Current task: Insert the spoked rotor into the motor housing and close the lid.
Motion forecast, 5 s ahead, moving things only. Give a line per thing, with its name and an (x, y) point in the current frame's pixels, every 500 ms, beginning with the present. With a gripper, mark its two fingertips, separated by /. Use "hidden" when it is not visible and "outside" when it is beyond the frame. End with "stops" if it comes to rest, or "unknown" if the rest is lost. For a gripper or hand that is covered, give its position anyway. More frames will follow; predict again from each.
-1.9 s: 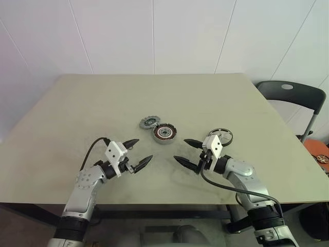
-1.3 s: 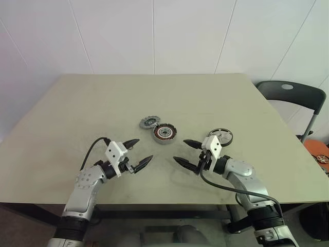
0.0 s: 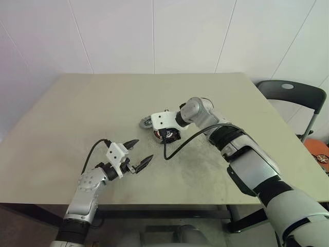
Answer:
motor housing with copper coils: (165, 133) (165, 133) (165, 134) (164, 134) (166, 140) (167, 147) (174, 153) (177, 158) (175, 160) stops
round gray lid: (150, 122) (150, 122) (150, 122) (150, 122) (149, 129) (147, 137) (154, 141) (156, 145) (154, 147) stops
left gripper: (139, 140)/(154, 154) (140, 139)/(155, 154) (142, 139)/(156, 154) (143, 138)/(158, 153) (143, 138)/(158, 153) (142, 138)/(157, 153) (142, 138)/(156, 153) (141, 138)/(156, 153) (141, 138)/(156, 153) (135, 140)/(150, 154) (127, 142)/(142, 155)
right gripper: (164, 129)/(168, 142) (166, 130)/(169, 144) (166, 131)/(170, 147) (166, 133)/(170, 150) (169, 139)/(172, 151) (173, 145)/(174, 155) (179, 153)/(180, 163) (183, 158)/(183, 172) (181, 157)/(182, 179) (178, 143)/(176, 162) (175, 126)/(169, 142)

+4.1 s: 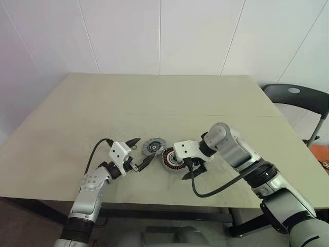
small metal ring: (134, 147) (134, 147) (133, 147) (132, 147) (133, 147) (134, 147) (134, 147) (136, 145) (140, 141) (145, 138) (158, 138)
left gripper: (141, 138)/(156, 153) (133, 140)/(148, 154) (125, 142)/(141, 155) (121, 142)/(137, 153) (122, 140)/(138, 150) (123, 139)/(139, 148) (123, 138)/(138, 146) (127, 138)/(140, 145) (135, 136)/(144, 141) (143, 135)/(147, 138) (157, 136)/(161, 139)
right gripper: (181, 157)/(181, 179) (177, 140)/(175, 158) (174, 123)/(168, 138) (173, 118)/(166, 131) (178, 137)/(174, 153) (181, 148)/(178, 166) (182, 147)/(178, 165) (184, 147)/(180, 165) (189, 146)/(184, 163) (193, 145)/(189, 162) (196, 151)/(192, 167)

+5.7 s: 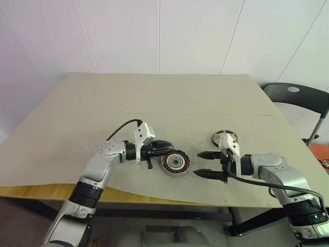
small metal ring: (172, 146) (171, 145) (172, 148) (173, 152) (174, 156) (175, 158) (176, 159) stops
left gripper: (171, 144)/(174, 148) (170, 142)/(173, 147) (171, 145)/(174, 151) (173, 149)/(175, 154) (173, 152)/(176, 157) (174, 154)/(177, 159) (175, 155)/(178, 160) (173, 151)/(180, 165) (176, 135)/(184, 146) (183, 151)/(185, 154) (178, 156)/(180, 159)

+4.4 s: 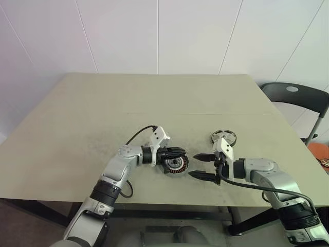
left gripper: (185, 150)/(186, 153) (179, 155)/(181, 158) (175, 157)/(177, 161) (177, 153)/(178, 157) (176, 154)/(178, 159) (175, 154)/(177, 159) (163, 150)/(165, 155) (151, 146)/(153, 151) (144, 151)/(147, 155) (153, 146)/(155, 150) (153, 146)/(155, 151)
right gripper: (193, 156)/(188, 173) (193, 155)/(188, 171) (193, 154)/(188, 170) (193, 153)/(187, 170) (192, 153)/(187, 169) (192, 152)/(186, 168) (191, 145)/(185, 162) (190, 139)/(184, 155) (194, 139)/(190, 157) (213, 129)/(204, 138) (230, 125)/(234, 135)

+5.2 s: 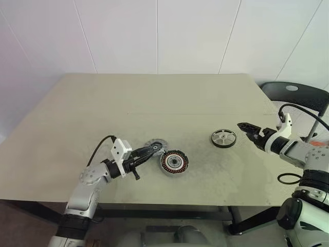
spoked rotor: (224, 138) (220, 137) (221, 136) (212, 125) (192, 138) (168, 157) (167, 158) (170, 159) (170, 158) (169, 159) (166, 162)
left gripper: (153, 147)/(155, 151) (152, 146)/(154, 151) (151, 146)/(153, 151) (149, 146)/(151, 150) (146, 147)/(148, 151) (144, 148)/(147, 152) (144, 147)/(147, 152) (147, 148)/(149, 152) stops
right gripper: (237, 124)/(246, 134) (228, 134)/(234, 146) (219, 136)/(222, 141) (213, 127)/(215, 132) (194, 141)/(197, 145) (173, 160)/(176, 164) (171, 160)/(174, 164) (174, 161)/(177, 165) (174, 160)/(177, 164) (173, 161)/(176, 165) (170, 164)/(174, 168)

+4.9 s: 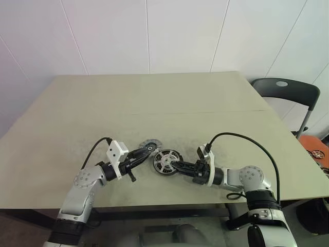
motor housing with copper coils: (169, 162) (169, 162) (168, 162) (170, 162) (174, 162) (174, 160) (178, 161) (175, 162) stops
round gray lid: (151, 147) (150, 147) (150, 147) (152, 147) (156, 148) (156, 146) (158, 149) (154, 150) stops
spoked rotor: (167, 162) (164, 164) (161, 165) (164, 159) (169, 154) (170, 154) (178, 165) (177, 167) (175, 166) (174, 164) (173, 163)
right gripper: (171, 164)/(174, 168) (169, 165)/(173, 169) (168, 166)/(171, 170) (170, 161)/(173, 165) (174, 153)/(175, 158) (176, 155)/(177, 159) (181, 156)/(183, 160) (182, 156)/(184, 160) (181, 155)/(183, 159) (180, 153)/(182, 158) (179, 152)/(181, 156)

